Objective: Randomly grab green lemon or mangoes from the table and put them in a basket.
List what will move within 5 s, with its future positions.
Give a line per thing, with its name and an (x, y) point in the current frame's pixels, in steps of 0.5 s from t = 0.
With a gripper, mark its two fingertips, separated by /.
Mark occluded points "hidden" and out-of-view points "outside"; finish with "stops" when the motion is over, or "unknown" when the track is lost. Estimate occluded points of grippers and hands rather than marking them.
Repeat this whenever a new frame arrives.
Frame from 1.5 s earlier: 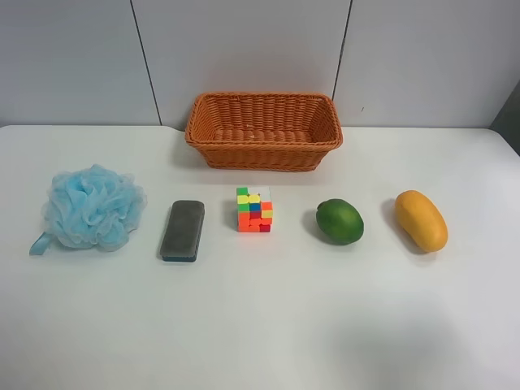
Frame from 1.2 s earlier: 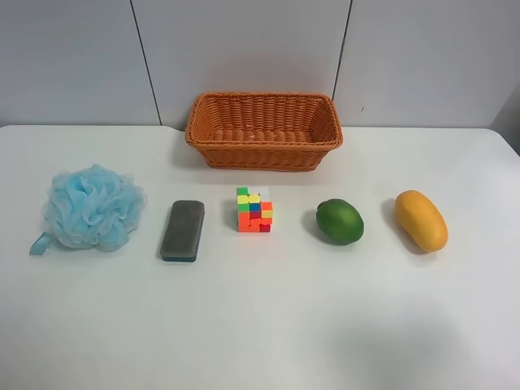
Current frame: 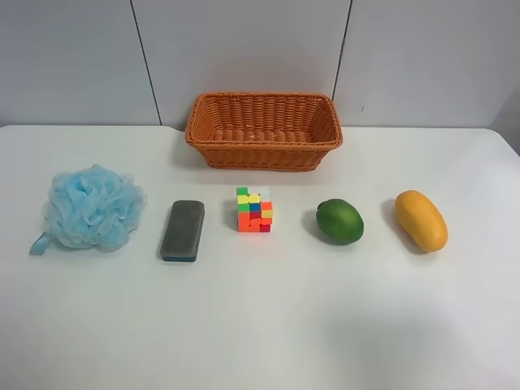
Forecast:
yellow mango: (421, 220) (421, 220) (421, 220) (421, 220) (421, 220) (421, 220) (428, 222) (448, 160) (406, 130) (348, 109) (303, 99)
black robot gripper: outside outside (432, 192)/(502, 183) (415, 203)/(478, 193) (400, 219)/(457, 210) (395, 232)/(448, 222) (404, 230)/(443, 222) (419, 168)/(462, 159) (379, 138)/(421, 130) (325, 116)/(364, 110) (283, 105)/(318, 100)

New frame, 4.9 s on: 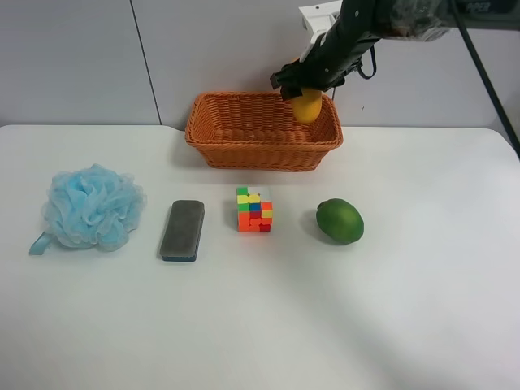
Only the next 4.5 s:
yellow mango: (305, 93) (296, 116) (285, 133) stops
black robot gripper: (284, 99)/(320, 94) (278, 120)/(314, 114) (271, 119)/(320, 110) (287, 91)/(340, 78) (361, 44)/(426, 28) (457, 37)/(518, 24) outside outside outside outside

